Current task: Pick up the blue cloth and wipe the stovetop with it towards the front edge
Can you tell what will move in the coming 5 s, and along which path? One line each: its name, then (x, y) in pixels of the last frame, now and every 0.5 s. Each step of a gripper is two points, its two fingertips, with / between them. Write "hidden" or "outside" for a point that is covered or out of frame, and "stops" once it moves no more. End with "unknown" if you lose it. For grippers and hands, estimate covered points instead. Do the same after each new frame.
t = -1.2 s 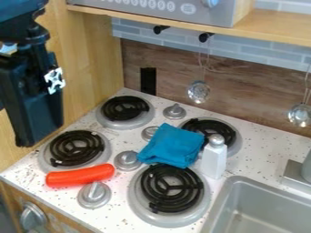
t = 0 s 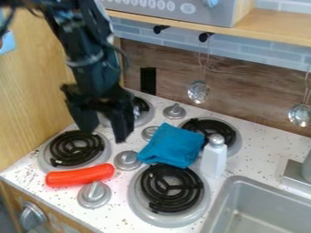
blue cloth: (172, 146) (172, 146) (172, 146) (172, 146) (171, 147) (164, 151) (146, 164) (132, 179) (145, 192) (158, 206) (171, 220)
black robot gripper: (88, 132)/(120, 142) (119, 133)/(143, 142) (134, 135)/(159, 143) (147, 137)/(173, 144) (151, 142)/(172, 149) (153, 151)/(162, 155) (138, 164)/(143, 168) (125, 178)/(130, 182) (142, 189)/(147, 193) (158, 200)/(163, 204) (175, 211)/(180, 215)

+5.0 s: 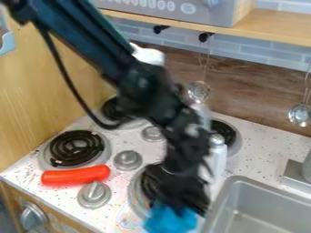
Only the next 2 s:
blue cloth: (171, 220) (206, 231) (181, 208) (155, 179) (152, 156)
black robot gripper: (175, 211)/(180, 215) (197, 231)/(201, 231) (171, 202)/(176, 205) (146, 170)/(150, 173) (143, 149)/(147, 153)

